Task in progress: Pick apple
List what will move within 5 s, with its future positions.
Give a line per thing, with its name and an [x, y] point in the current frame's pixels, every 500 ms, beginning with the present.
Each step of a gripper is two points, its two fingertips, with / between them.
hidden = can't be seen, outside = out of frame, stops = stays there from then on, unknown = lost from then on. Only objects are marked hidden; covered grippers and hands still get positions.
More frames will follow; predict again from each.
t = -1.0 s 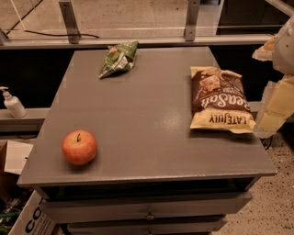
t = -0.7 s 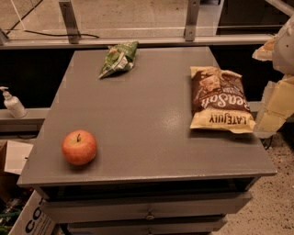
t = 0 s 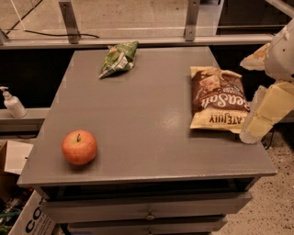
robot gripper: [246, 140]/[242, 65] [226, 156]/[221, 76] [213, 162]/[209, 80] [194, 167]/[192, 85] [155, 179]/[158, 96] [121, 189]/[128, 106] [97, 194]/[106, 114] [84, 188]/[95, 111] [73, 186]/[87, 111] [73, 186]/[86, 114] [74, 175]/[84, 122]

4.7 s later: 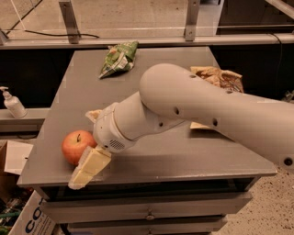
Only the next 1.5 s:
red apple: [79, 147] [80, 146] [80, 145] [76, 131]
robot gripper: [74, 186]/[87, 115] [74, 169]/[83, 125] [74, 163]/[82, 128] [70, 150]/[79, 113]

